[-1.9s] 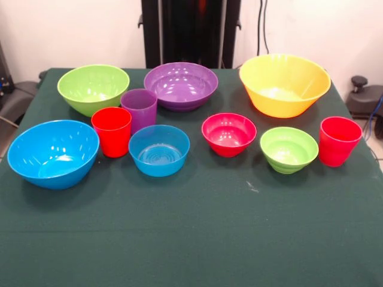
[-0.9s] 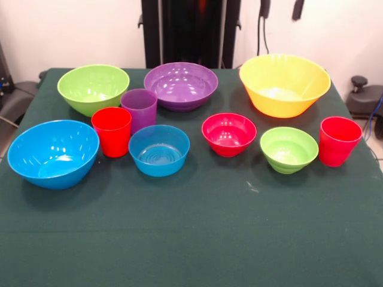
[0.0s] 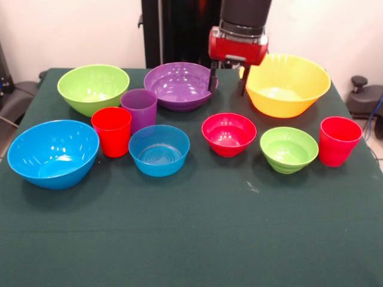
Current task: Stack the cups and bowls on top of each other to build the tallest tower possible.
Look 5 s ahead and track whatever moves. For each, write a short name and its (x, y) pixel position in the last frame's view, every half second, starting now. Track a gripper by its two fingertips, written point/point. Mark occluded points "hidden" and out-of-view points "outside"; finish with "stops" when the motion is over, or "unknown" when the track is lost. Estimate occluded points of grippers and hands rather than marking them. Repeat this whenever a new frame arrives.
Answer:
gripper: (238, 95)/(218, 92) (232, 100)/(212, 96) (221, 101)/(202, 97) (213, 111)/(194, 106) (201, 115)/(183, 110) (198, 119)/(179, 114) (207, 117)/(189, 113) (228, 90)/(211, 83) (233, 60)/(219, 48) (224, 61)/(212, 48) (214, 79)/(200, 67)

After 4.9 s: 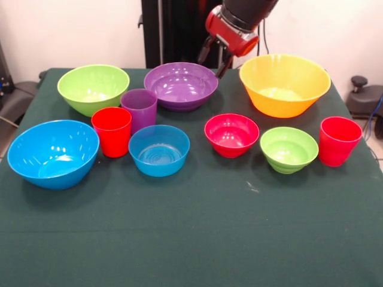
gripper: (216, 75)/(203, 63) (208, 86)/(194, 75) (207, 90)/(193, 79) (204, 98)/(191, 88) (206, 104)/(193, 94) (207, 109)/(194, 100) (201, 109)/(189, 100) stops

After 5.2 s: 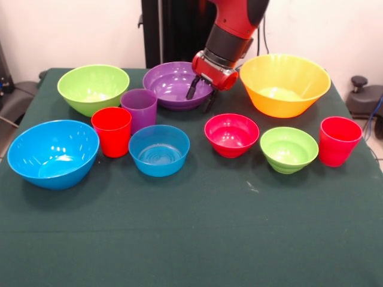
purple bowl: (180, 85) (179, 85) (175, 86) (175, 86) (179, 74) (186, 54) (182, 53) (173, 53) (165, 44) (155, 39) (138, 42)
gripper: (204, 110)/(191, 101) (203, 109)/(194, 103) (200, 104)/(199, 103) (201, 102)/(200, 102) (207, 81)/(207, 81) (210, 65)/(210, 65) (204, 67)/(204, 67) (193, 68)/(193, 68) (186, 59)/(186, 59) (177, 56)/(177, 56) (156, 58)/(156, 58)

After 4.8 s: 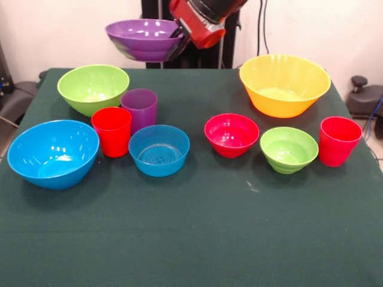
purple bowl: (145, 39) (127, 46) (121, 61) (118, 76) (108, 82) (104, 83) (104, 83) (103, 85) (103, 87) (104, 89) (105, 91)
gripper: (165, 56)/(165, 56) (145, 61)/(145, 61) (141, 77)/(141, 77) (145, 99)/(145, 99) (135, 105)/(135, 105) (131, 105)/(131, 105) (131, 106)/(131, 106) (131, 108)/(131, 108) (131, 110)/(131, 110) (133, 111)/(133, 111) (135, 114)/(135, 114)

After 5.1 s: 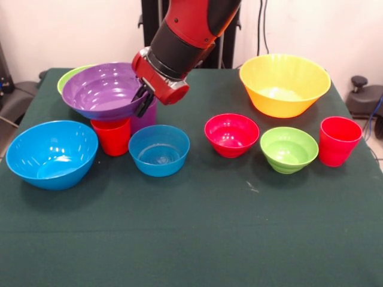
purple bowl: (105, 91) (104, 91) (108, 90) (109, 89) (108, 88) (107, 87) (105, 86) (101, 85) (94, 85) (93, 85) (98, 80)
gripper: (135, 114)/(135, 114) (134, 114)/(134, 114) (139, 113)/(139, 113) (140, 111)/(140, 111) (140, 109)/(140, 109) (138, 108)/(138, 108) (137, 107)/(137, 107) (132, 106)/(132, 106) (126, 106)/(126, 106) (126, 108)/(126, 108) (126, 104)/(126, 104)

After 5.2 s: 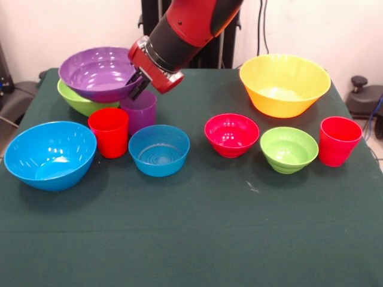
purple bowl: (102, 75) (104, 73) (101, 80) (96, 89) (101, 90) (104, 92) stops
gripper: (129, 97)/(129, 97) (132, 94)/(132, 94) (127, 102)/(127, 102) (127, 111)/(127, 111) (133, 114)/(133, 114) stops

